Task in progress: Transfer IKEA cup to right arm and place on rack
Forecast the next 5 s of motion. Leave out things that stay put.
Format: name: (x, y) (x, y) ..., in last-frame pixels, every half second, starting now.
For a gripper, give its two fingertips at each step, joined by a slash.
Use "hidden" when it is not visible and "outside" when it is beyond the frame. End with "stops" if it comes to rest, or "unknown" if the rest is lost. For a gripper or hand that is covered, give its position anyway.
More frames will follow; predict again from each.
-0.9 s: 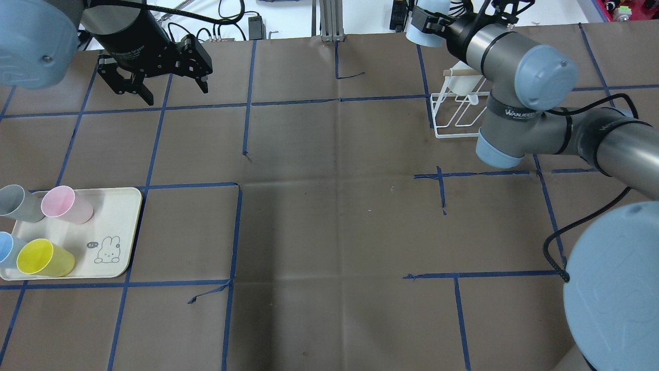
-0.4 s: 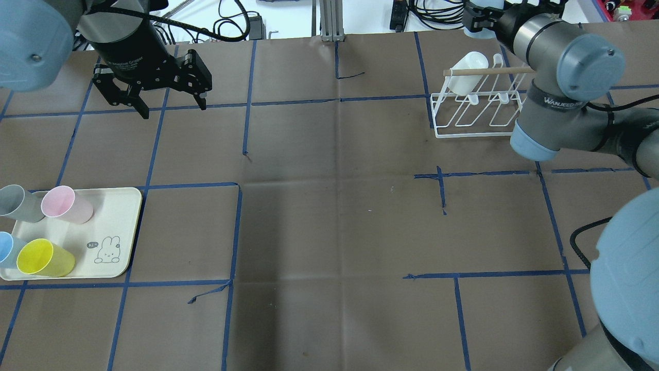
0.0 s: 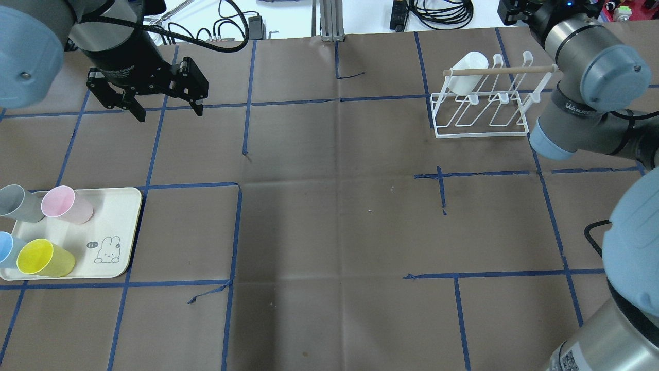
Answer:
light blue cup: hidden (561, 4) (552, 15) (540, 23) (536, 27) (534, 30) (531, 34) (525, 49) (518, 65) (516, 70) (516, 70)
robot's right gripper: outside (542, 5)/(575, 3) (536, 19)/(566, 17) (523, 27)/(553, 25) (518, 32)/(547, 30) (515, 40)/(543, 38) (516, 38)/(545, 36) (513, 39)/(552, 36) (522, 22)/(563, 19) (533, 4)/(577, 3) (524, 41)/(566, 47)

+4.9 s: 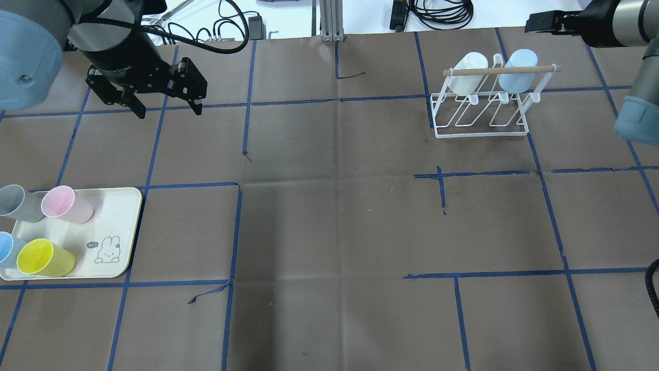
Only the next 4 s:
robot's right gripper: (528, 29)/(571, 33) (502, 82)/(542, 95) (486, 127)/(533, 135) (469, 132)/(522, 130) (448, 138)/(502, 136) stops

